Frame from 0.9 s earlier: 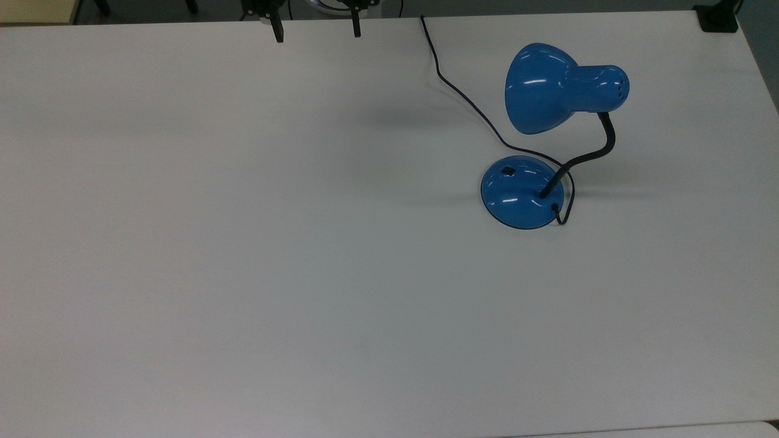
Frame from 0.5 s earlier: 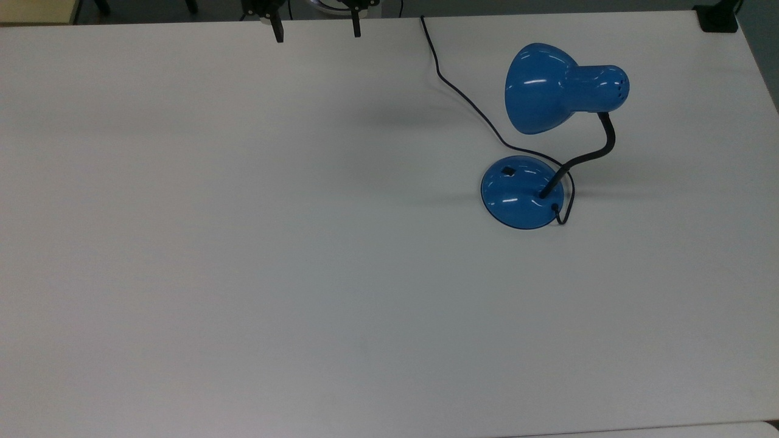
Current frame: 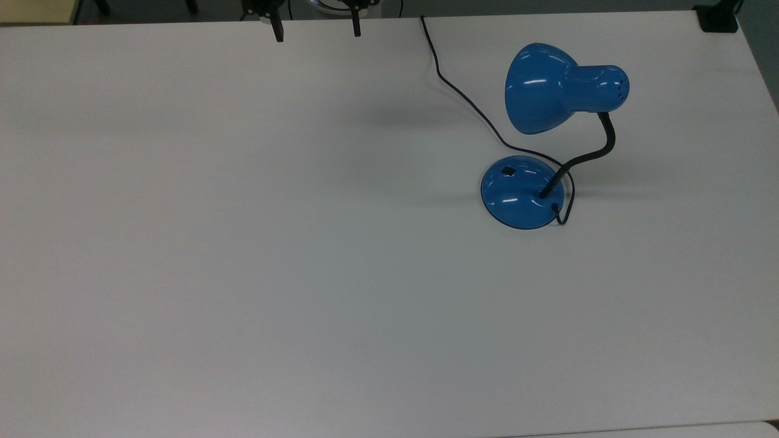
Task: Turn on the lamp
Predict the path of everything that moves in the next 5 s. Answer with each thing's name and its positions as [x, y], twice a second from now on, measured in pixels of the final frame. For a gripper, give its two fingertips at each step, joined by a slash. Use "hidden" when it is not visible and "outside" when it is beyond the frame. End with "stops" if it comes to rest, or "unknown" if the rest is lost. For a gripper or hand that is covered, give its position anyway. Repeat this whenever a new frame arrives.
gripper: [284, 38]/[353, 32] [287, 38]/[353, 22] [305, 36]/[359, 14] [367, 53]/[370, 52] [415, 101]/[415, 100] [456, 128]/[457, 128] [485, 149]/[486, 149] [495, 157]/[496, 157] [501, 165]/[501, 165] [505, 166]/[506, 166] [509, 169]/[510, 169]

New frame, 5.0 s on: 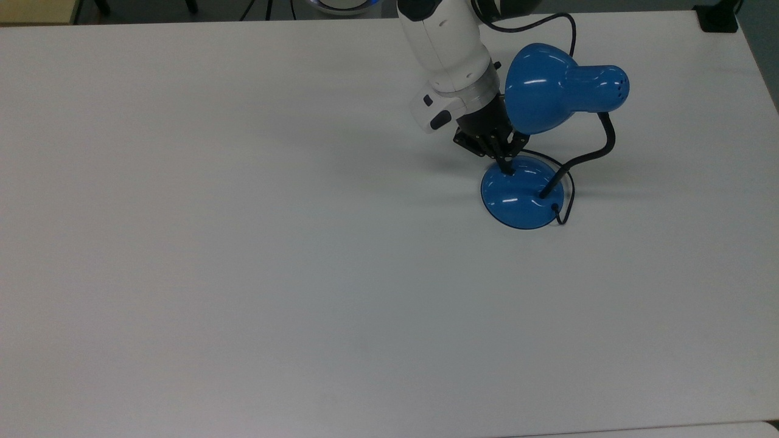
gripper: [509, 169]/[509, 169] [510, 171]/[510, 171] [514, 170]/[515, 170] [516, 174]/[517, 174] [517, 174]/[517, 174] [517, 174]/[517, 174] [518, 175]/[519, 175] [518, 173]/[519, 173] [506, 144]/[507, 144] [430, 108]/[470, 106] [376, 78]/[435, 76]

